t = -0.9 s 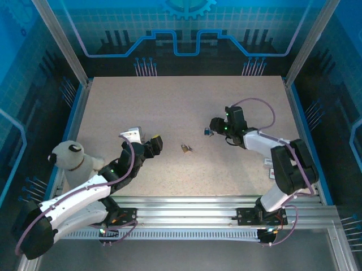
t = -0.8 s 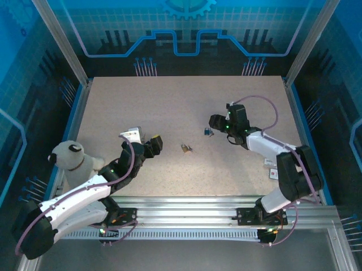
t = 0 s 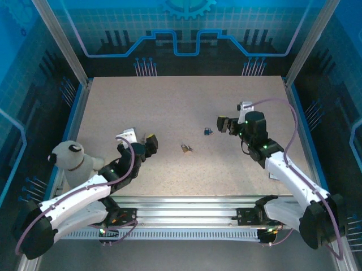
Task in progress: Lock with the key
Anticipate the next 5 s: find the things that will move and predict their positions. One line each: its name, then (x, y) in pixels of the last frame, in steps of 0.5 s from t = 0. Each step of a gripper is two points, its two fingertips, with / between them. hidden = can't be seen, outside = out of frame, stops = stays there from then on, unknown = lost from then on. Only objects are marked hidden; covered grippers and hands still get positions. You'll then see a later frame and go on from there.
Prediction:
robot's left gripper: (130, 140)/(151, 136) (126, 135)/(147, 128) (119, 130)/(142, 129) (108, 133)/(130, 130) (105, 134)/(126, 130) (111, 129)/(132, 131) (119, 127)/(138, 129) (120, 127)/(139, 128) (116, 126)/(135, 125) stops
robot's right gripper: (222, 117)/(241, 116) (231, 125)/(252, 122) (237, 129)/(259, 127) (239, 128)/(260, 127) (235, 127)/(255, 125) stops

